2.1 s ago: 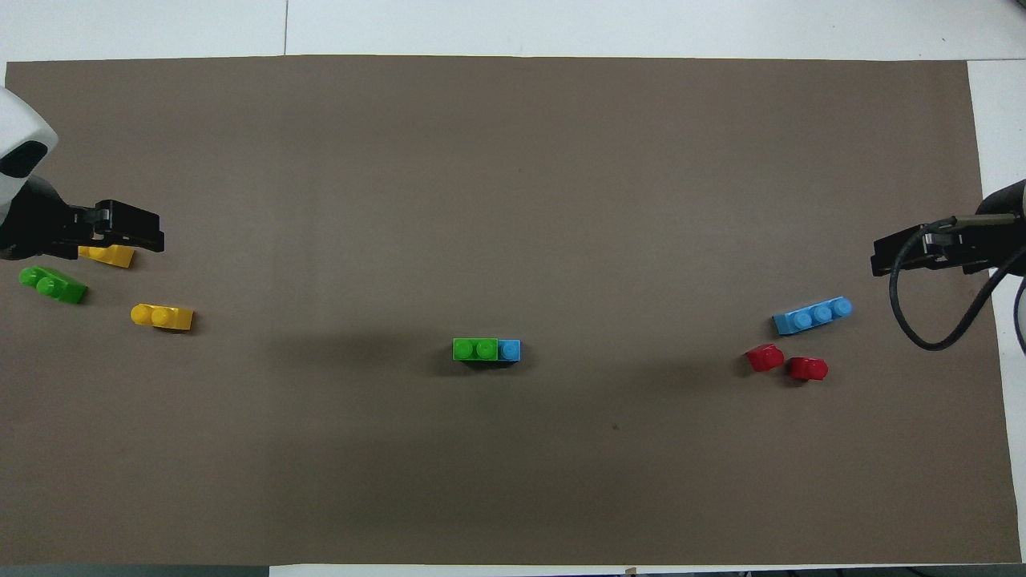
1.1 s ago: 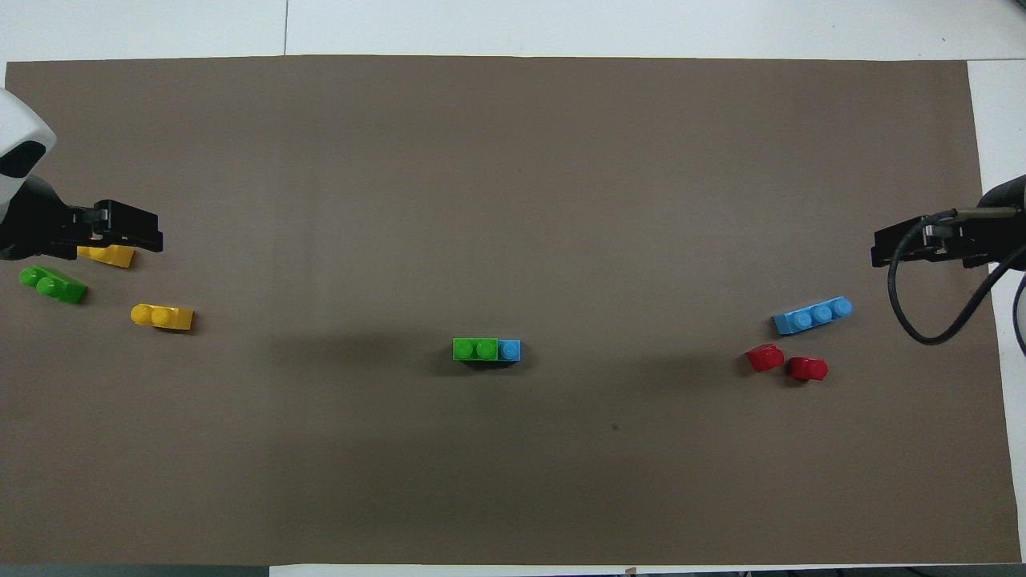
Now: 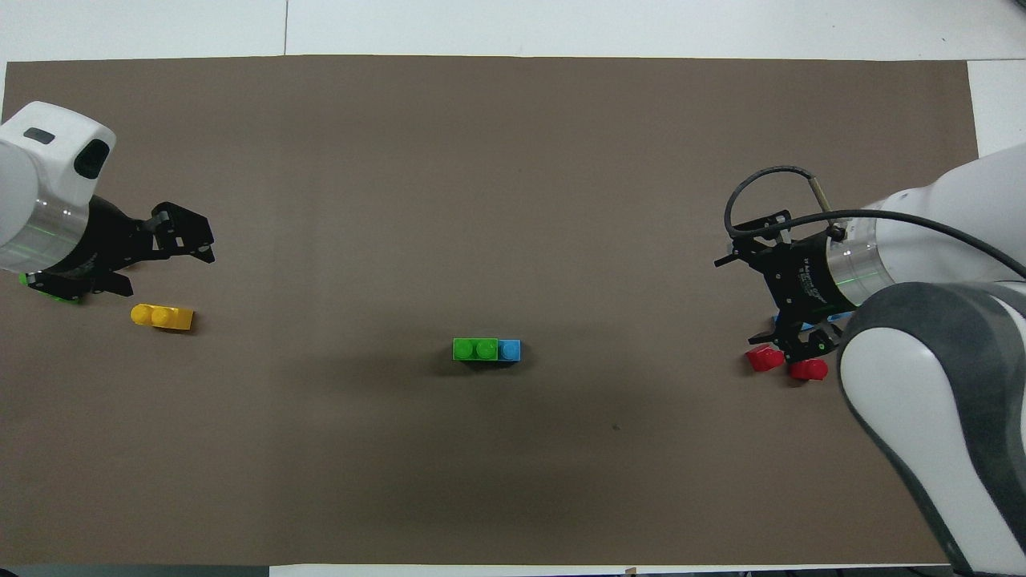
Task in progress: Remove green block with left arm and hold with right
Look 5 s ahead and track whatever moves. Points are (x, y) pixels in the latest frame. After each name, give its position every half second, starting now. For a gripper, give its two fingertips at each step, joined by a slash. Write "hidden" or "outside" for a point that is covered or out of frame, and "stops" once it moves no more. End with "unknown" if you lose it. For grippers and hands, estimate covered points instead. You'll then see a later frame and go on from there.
robot's left gripper: (203, 253)/(128, 284) (284, 263)/(225, 320) (325, 272)/(297, 345) (358, 276)/(354, 352) (410, 295)/(413, 367) (450, 319)/(455, 385) (465, 334)/(472, 396) (464, 329)/(472, 390) (464, 330)/(471, 389) (463, 329)/(470, 388) (456, 338)/(460, 388)
robot's right gripper: (756, 335)/(723, 265) (685, 330)/(668, 261) (608, 336)/(603, 269) (579, 356)/(575, 292) (540, 369)/(539, 307) (523, 383)/(520, 323) (522, 381)/(521, 324) (516, 381)/(515, 324) (514, 370)/(513, 330) (506, 367)/(505, 346) (506, 367)/(505, 346)

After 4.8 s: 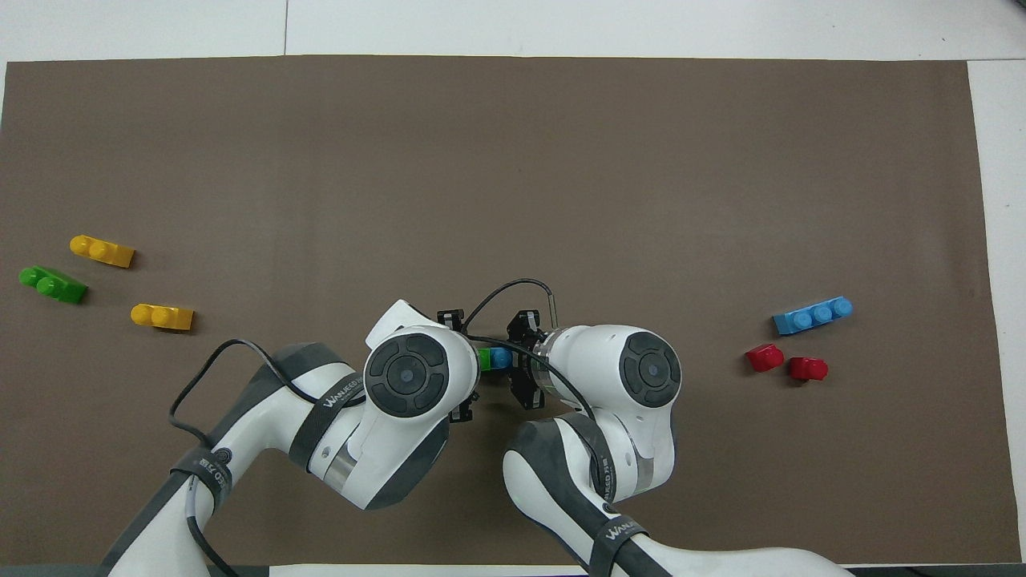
green block: (468, 359) (468, 359) (467, 353) (444, 334) (380, 309) (265, 284) (184, 276) (187, 271) (194, 255) (198, 246) (200, 240)
long blue block: (481, 359) (481, 359) (486, 352) (508, 329) (567, 307) (691, 284) (725, 267) (734, 265) stops
robot's left gripper: (459, 332)/(465, 390) (458, 347)/(460, 376) (459, 342)/(461, 363) (422, 318)/(425, 341) (327, 281)/(327, 304) (229, 265)/(224, 288) (176, 257)/(168, 278) (185, 252)/(177, 271) (194, 228)/(185, 246) (199, 226)/(188, 243) (205, 225)/(187, 254)
robot's right gripper: (506, 367)/(505, 346) (506, 367)/(505, 346) (510, 362)/(508, 341) (543, 331)/(541, 310) (638, 294)/(634, 271) (731, 284)/(725, 263) (745, 272)/(739, 252) (756, 269)/(750, 249) (764, 270)/(758, 250) (763, 272)/(758, 252) (769, 281)/(758, 242)

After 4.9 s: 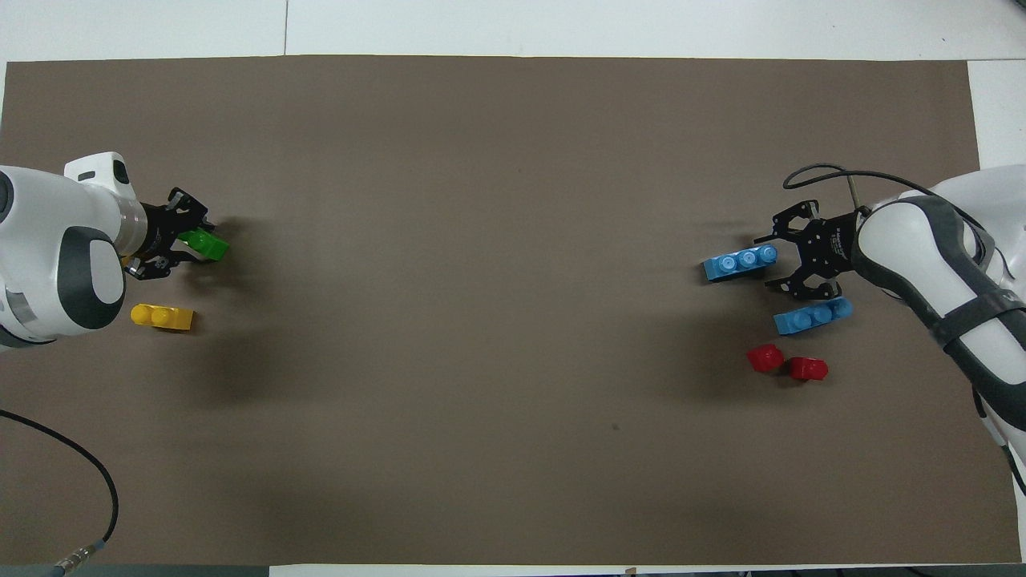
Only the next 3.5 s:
robot's left gripper: (204, 224)/(187, 253) (199, 211)/(169, 258) (173, 196)/(139, 246) (174, 198)/(128, 245) (181, 196)/(121, 235) (155, 227)/(77, 246) (141, 259)/(57, 276) (134, 261)/(48, 274)
robot's right gripper: (768, 281)/(758, 243) (788, 277)/(772, 232) (838, 271)/(811, 225) (896, 267)/(845, 214) (935, 278)/(856, 252) (944, 273)/(856, 265) (953, 263)/(864, 254) (960, 264)/(870, 251)

